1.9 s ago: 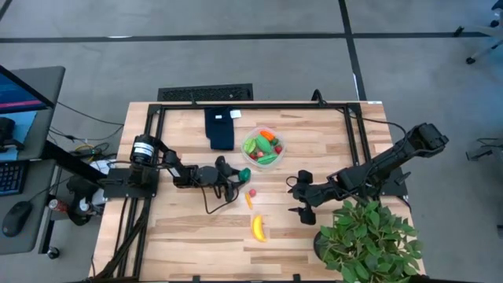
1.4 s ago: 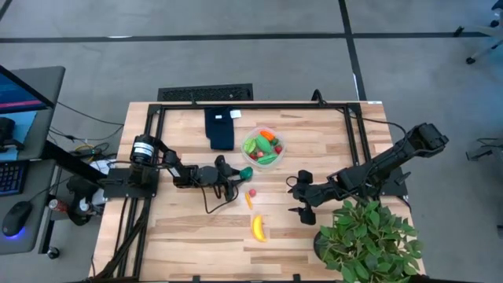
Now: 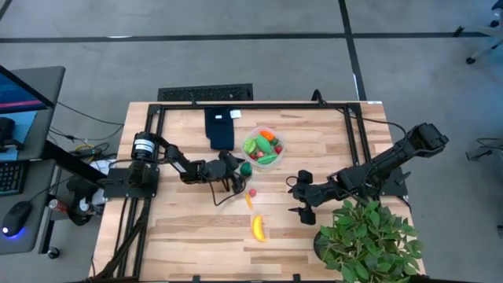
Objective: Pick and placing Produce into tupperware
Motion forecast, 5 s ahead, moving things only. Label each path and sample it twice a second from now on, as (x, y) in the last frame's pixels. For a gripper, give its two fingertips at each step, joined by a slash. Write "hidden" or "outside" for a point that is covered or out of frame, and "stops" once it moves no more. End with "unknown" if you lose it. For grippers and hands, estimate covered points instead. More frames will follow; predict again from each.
dark green toy pepper: (246, 169) (245, 168) (246, 170) (248, 170) (250, 154) (257, 143) (258, 142) (258, 142) (261, 144) (261, 147) (259, 149)
robot's left gripper: (246, 160)/(252, 174) (246, 162)/(251, 172) (249, 166)/(252, 176) (251, 167)/(254, 178) (251, 149)/(255, 160) (260, 138)/(262, 150) (260, 138)/(261, 150) (261, 137)/(262, 149) (264, 139)/(265, 150) (264, 143)/(264, 154) (262, 144)/(262, 157)

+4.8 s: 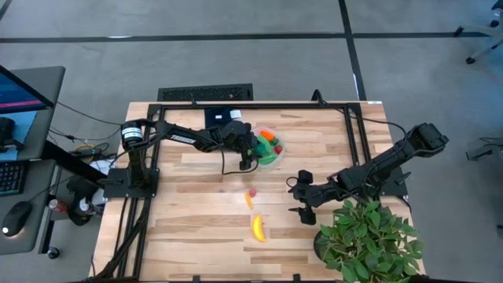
robot's left gripper: (262, 144)/(262, 157) (264, 142)/(265, 155) (266, 148)/(263, 162) (247, 188)/(238, 200) (220, 195)/(214, 208) (211, 184)/(208, 198) (206, 175)/(204, 190) stops
robot's right gripper: (289, 209)/(288, 193) (289, 209)/(288, 193) (289, 209)/(289, 193) (287, 202)/(288, 187) (277, 207)/(276, 191) (272, 202)/(272, 186) (264, 204)/(264, 188) (254, 205)/(254, 190) (253, 199)/(254, 184) (252, 197)/(252, 184) (249, 198)/(250, 185)

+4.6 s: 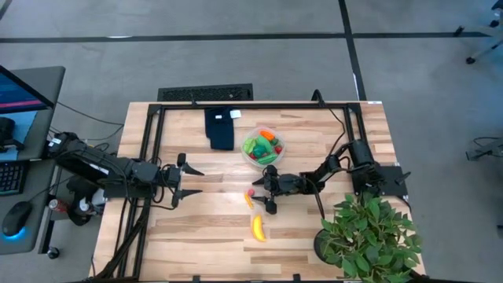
pink toy radish: (251, 193) (251, 192) (251, 191) (251, 190) (251, 191) (253, 198) (260, 195) (271, 175) (275, 153) (276, 142) (276, 137)
robot's right gripper: (252, 197)/(252, 184) (248, 199)/(249, 186) (249, 198)/(249, 187) (249, 198)/(249, 192) (249, 199)/(249, 193) (252, 206)/(251, 200) (257, 201)/(257, 194) (270, 178)/(271, 172) (272, 155)/(274, 150) (274, 145)/(277, 139) (275, 139)/(277, 134)

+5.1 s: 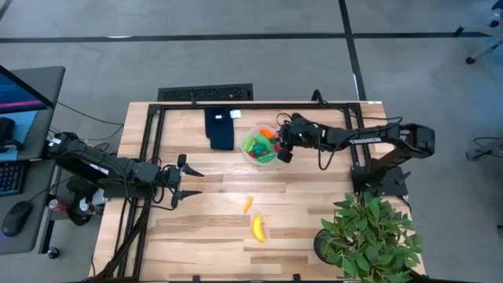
pink toy radish: (277, 136) (275, 139) (274, 142) (275, 145) stops
robot's left gripper: (204, 177)/(202, 192) (204, 177)/(202, 192) (204, 177)/(202, 192) (204, 177)/(202, 192) (205, 176)/(202, 191) (208, 177)/(207, 192) (219, 186)/(216, 201) (231, 181)/(231, 196) (240, 188)/(242, 203) (244, 195)/(247, 208) (244, 193)/(250, 205)
robot's right gripper: (274, 138)/(276, 133) (271, 138)/(273, 133) (269, 136)/(272, 131) (269, 139)/(272, 132) (266, 141)/(270, 131) (283, 145)/(286, 133) (307, 160)/(310, 149) (312, 177)/(314, 165) (308, 183)/(310, 171) stops

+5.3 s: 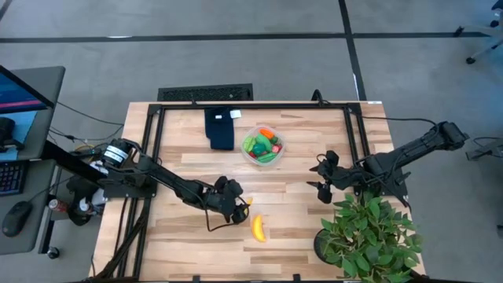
small yellow toy corn: (248, 205) (248, 205) (248, 205) (248, 204) (248, 203) (248, 202) (248, 193) (249, 176) (251, 158) (252, 147) (253, 145)
robot's left gripper: (243, 193)/(249, 204) (244, 195)/(249, 208) (247, 198)/(251, 211) (243, 195)/(247, 208) (244, 197)/(247, 206) (245, 198)/(246, 202) (247, 197)/(248, 199) (251, 186)/(251, 189) (252, 163)/(252, 165) (248, 137)/(249, 140) (256, 134)/(257, 136)

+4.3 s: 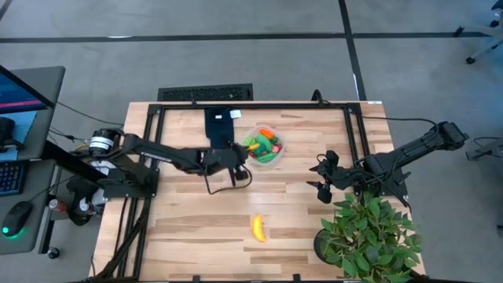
robot's left gripper: (249, 147)/(250, 149) (252, 132)/(253, 134) (259, 136)/(260, 138) (263, 139)/(264, 141) (258, 175)/(257, 177) (233, 198)/(231, 200) (224, 181)/(223, 184) (209, 166)/(209, 168) (205, 164)/(205, 166) stops
robot's right gripper: (307, 182)/(309, 170) (307, 182)/(309, 170) (306, 181)/(309, 170) (305, 181)/(308, 170) (301, 184)/(304, 172) (286, 190)/(287, 178) (265, 190)/(266, 179) (249, 188)/(255, 178) (252, 197)/(260, 188) (254, 209)/(262, 201) (255, 223)/(263, 214)

